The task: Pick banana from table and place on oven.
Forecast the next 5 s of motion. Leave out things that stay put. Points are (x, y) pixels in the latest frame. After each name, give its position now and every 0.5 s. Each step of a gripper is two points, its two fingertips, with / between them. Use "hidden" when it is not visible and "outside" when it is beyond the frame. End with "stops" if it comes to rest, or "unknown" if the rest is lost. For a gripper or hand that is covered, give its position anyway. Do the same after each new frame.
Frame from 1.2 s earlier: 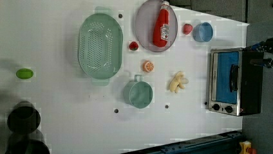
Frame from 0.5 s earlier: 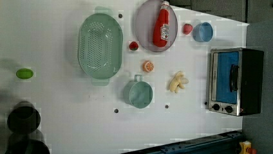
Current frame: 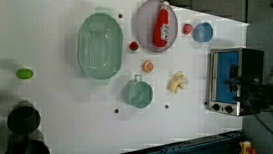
peeled toy banana: (178, 82) (178, 82) (178, 82) (181, 81) (188, 77) (195, 74) (219, 72) (264, 71) (272, 73) (270, 76) (270, 79)
robot gripper: (225, 82)/(233, 99) (206, 79)/(215, 94) (186, 75)/(196, 89) (178, 74)/(187, 86) (182, 74)/(190, 84) (186, 75)/(193, 83) (208, 75)/(215, 82) (251, 75)/(260, 84) outside (262, 78)/(269, 85) (262, 81)/(269, 88)

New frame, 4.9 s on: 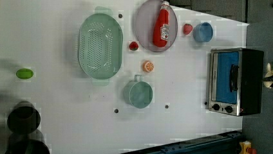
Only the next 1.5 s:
peeled toy banana: (270, 77) (264, 82) (256, 83) (256, 83)

